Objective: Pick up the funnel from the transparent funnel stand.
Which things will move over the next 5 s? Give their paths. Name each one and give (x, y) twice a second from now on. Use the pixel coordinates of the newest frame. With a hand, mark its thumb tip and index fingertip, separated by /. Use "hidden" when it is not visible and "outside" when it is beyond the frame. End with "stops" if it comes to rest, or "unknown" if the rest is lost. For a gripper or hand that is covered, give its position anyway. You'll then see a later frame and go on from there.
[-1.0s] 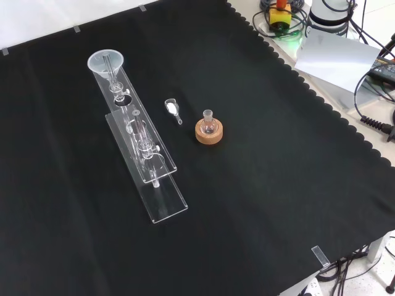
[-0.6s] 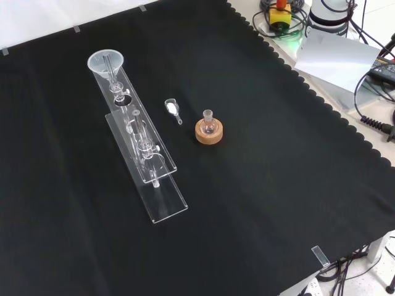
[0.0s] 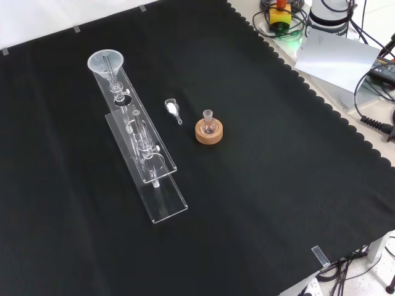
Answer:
white robot hand: outside outside outside outside (139, 15)/(88, 5) (134, 42)/(81, 38) (136, 51)/(80, 48) (137, 58)/(80, 56) (137, 62)/(81, 63) (135, 65)/(80, 67) (135, 67)/(80, 71)

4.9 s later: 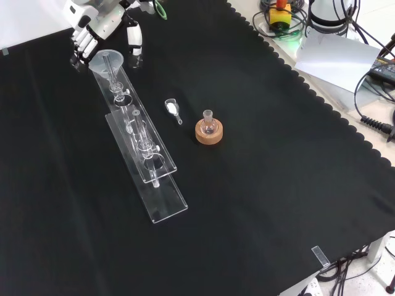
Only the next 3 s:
translucent plastic funnel: (107, 67) (107, 67) (107, 67) (107, 67) (109, 66) (109, 59) (108, 44)
white robot hand: (135, 67)/(80, 70) (135, 67)/(79, 72) (134, 67)/(78, 73) (133, 67)/(79, 74) (134, 68)/(83, 76) (134, 64)/(82, 69) (132, 50)/(79, 52)

